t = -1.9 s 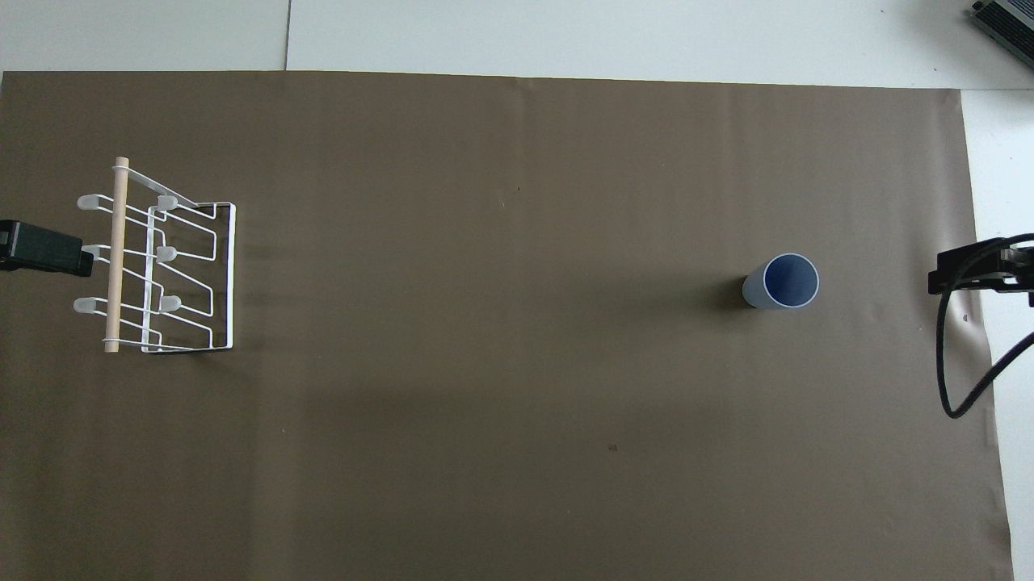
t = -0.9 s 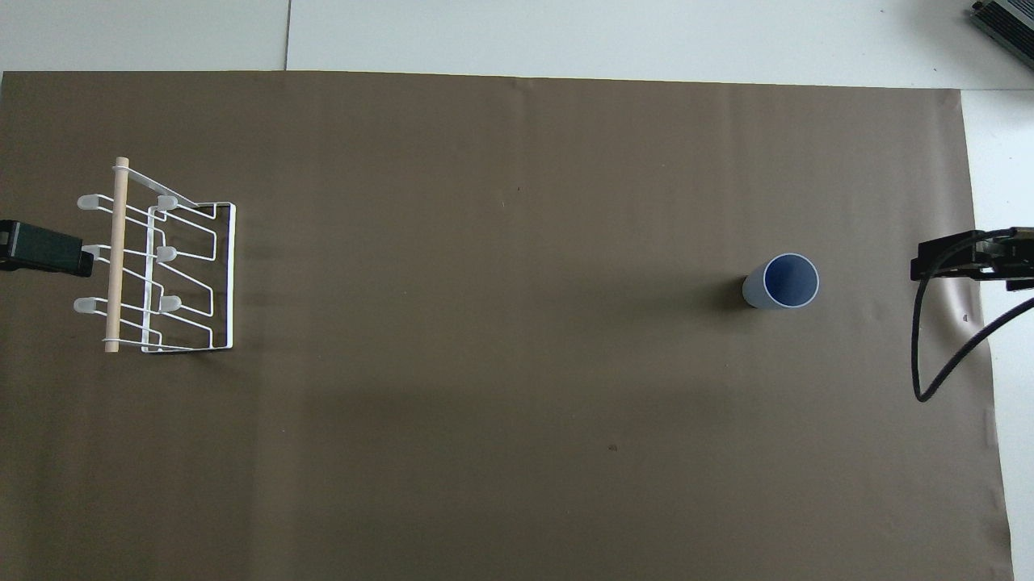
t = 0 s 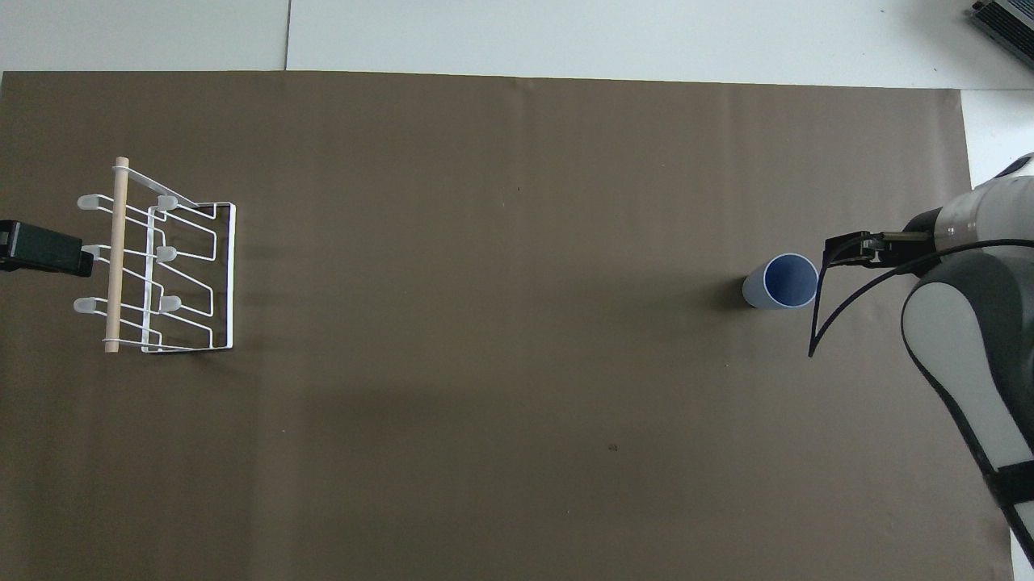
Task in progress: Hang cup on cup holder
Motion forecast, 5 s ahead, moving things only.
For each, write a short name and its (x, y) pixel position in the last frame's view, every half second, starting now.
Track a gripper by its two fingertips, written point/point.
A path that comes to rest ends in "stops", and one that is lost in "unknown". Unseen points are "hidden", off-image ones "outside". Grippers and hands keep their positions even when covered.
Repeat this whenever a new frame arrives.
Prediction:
light blue cup: (780, 282) (780, 282) (780, 282) (780, 282) (780, 282) (779, 270) (758, 245) (707, 236) (653, 229) (617, 213) (584, 196)
robot's left gripper: (78, 263)/outside (78, 263)/outside (78, 263)/outside (78, 263)/outside (78, 263)/outside (78, 263)/outside (78, 263)/outside (78, 263)/outside (83, 265)/outside (131, 268)/(37, 264) (211, 249)/(135, 282)
robot's right gripper: (892, 264)/(824, 257) (847, 265)/(788, 262) (840, 273)/(781, 270) (834, 274)/(783, 271) (819, 273)/(793, 272) (804, 268)/(801, 268) (790, 242)/(787, 242) (732, 228)/(730, 228) (687, 234)/(685, 233) (654, 225)/(653, 223) (608, 216)/(608, 214)

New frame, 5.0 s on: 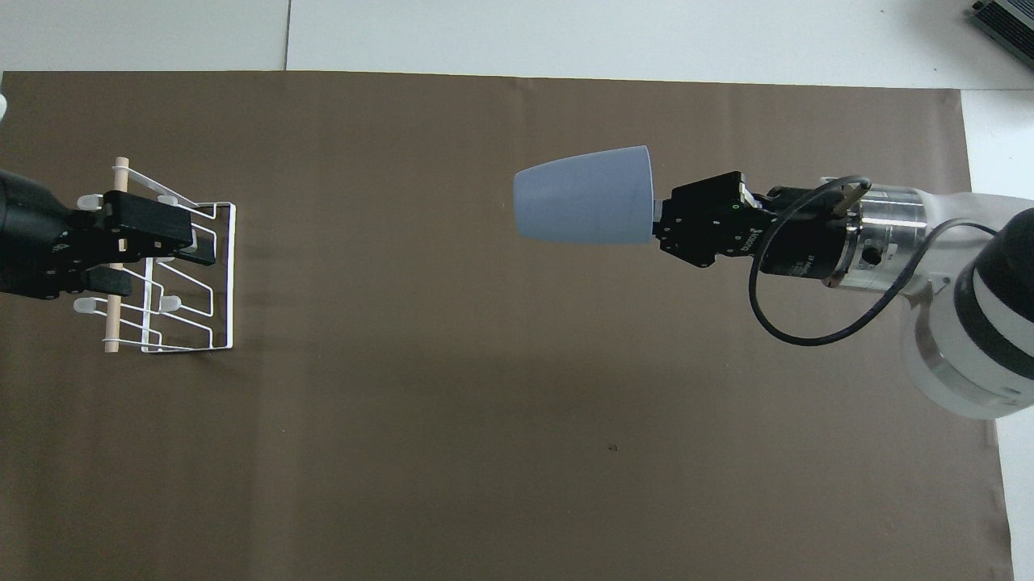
light blue cup: (586, 197) (556, 198) (522, 205) (494, 215) (486, 218) (488, 219) (489, 220) (489, 220) (489, 220) (499, 222) (503, 226)
robot's left gripper: (204, 251)/(126, 281) (267, 197)/(218, 279) (297, 137)/(295, 245) (326, 134)/(345, 237) (383, 165)/(399, 257) (423, 186)/(437, 279) (446, 185)/(463, 276) (454, 187)/(473, 276) (455, 187)/(472, 259) (463, 193)/(479, 263) (464, 195)/(481, 265)
robot's right gripper: (612, 216)/(612, 214) (588, 219)/(588, 217) (541, 231)/(542, 228) (519, 239)/(519, 237) (519, 239)/(519, 237) (522, 240)/(522, 238) (521, 241)/(521, 239) (521, 241)/(521, 238) (522, 241)/(522, 238) (524, 242)/(525, 229) (527, 253)/(529, 221)

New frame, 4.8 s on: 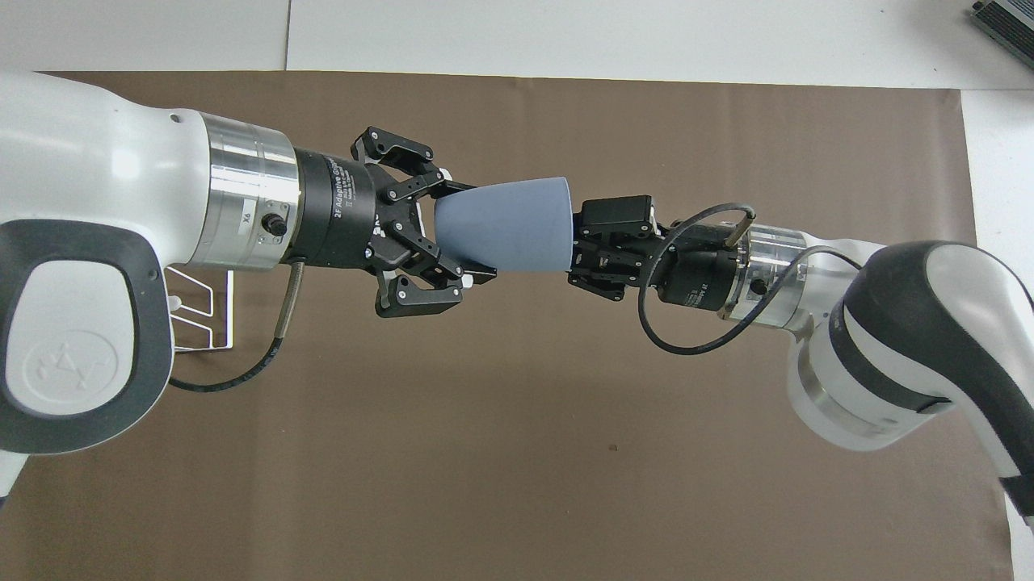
light blue cup: (506, 226) (498, 226) (457, 229) (376, 242) (268, 226) (174, 206) (164, 196) (172, 192) (187, 204) stops
robot's left gripper: (465, 195)/(481, 266) (458, 194)/(474, 264) (417, 197)/(429, 265) (346, 203)/(347, 268) (246, 184)/(232, 243) (146, 160)/(121, 213) (129, 155)/(90, 198) (152, 151)/(113, 190) (166, 162)/(127, 199) (162, 172)/(123, 208) (157, 167)/(119, 204)
robot's right gripper: (525, 247)/(526, 224) (545, 270)/(542, 223) (610, 260)/(591, 224) (698, 254)/(650, 238) (800, 234)/(729, 243) (896, 238)/(814, 245) (967, 267)/(877, 260) (999, 272)/(908, 260) (1025, 280)/(935, 265) (1026, 289)/(937, 273) (1030, 290)/(941, 274)

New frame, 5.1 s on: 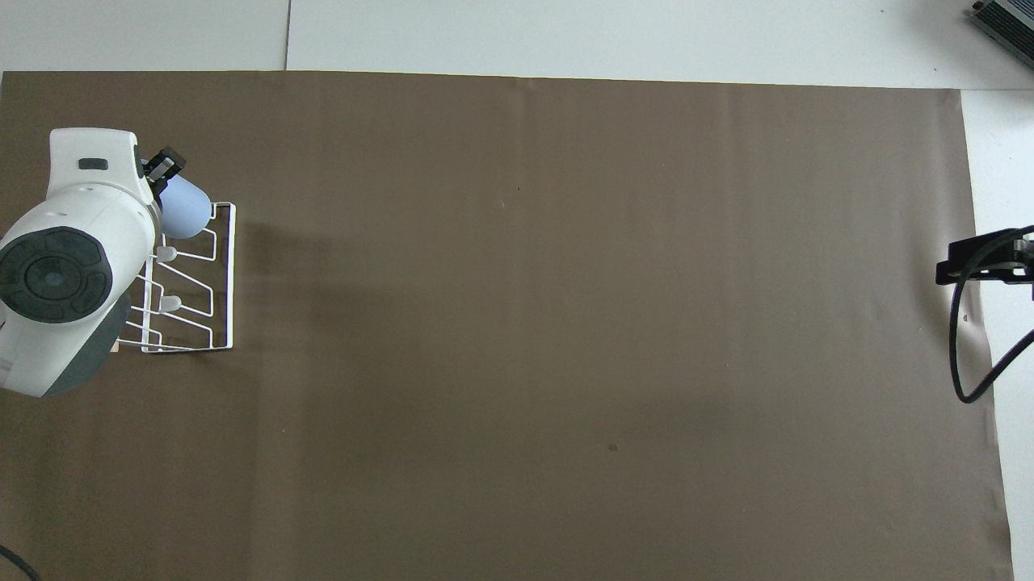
light blue cup: (178, 203) (175, 200) (194, 211) stops
robot's left gripper: (155, 164)/(117, 201) (152, 159)/(113, 196) (154, 158)/(111, 198) (151, 159)/(102, 197) (181, 163)/(125, 207) (215, 184)/(139, 218) (184, 220)/(89, 234) (170, 238)/(75, 247) (157, 251)/(61, 253) (117, 268)/(17, 265) (88, 277)/outside
robot's right gripper: (1032, 290)/(944, 274) outside/(949, 276) (1028, 293)/(937, 278) (1019, 292)/(928, 283) (1016, 293)/(926, 285) (1015, 293)/(925, 285) (1017, 292)/(928, 287) (1009, 292)/(921, 286) stops

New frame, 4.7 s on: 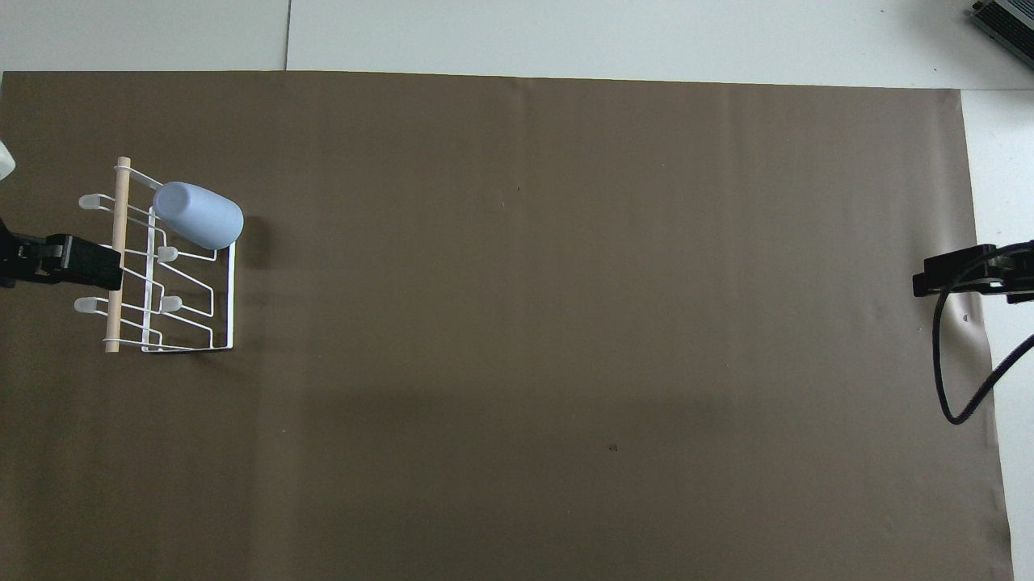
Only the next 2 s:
robot's left gripper: (108, 277)/(8, 275) (85, 279)/outside (84, 281)/outside (77, 282)/outside (72, 284)/outside
robot's right gripper: (1007, 293)/(920, 286) (1006, 293)/(919, 286) (1006, 292)/(919, 286) (987, 286)/(903, 280) (1010, 277)/(920, 274)

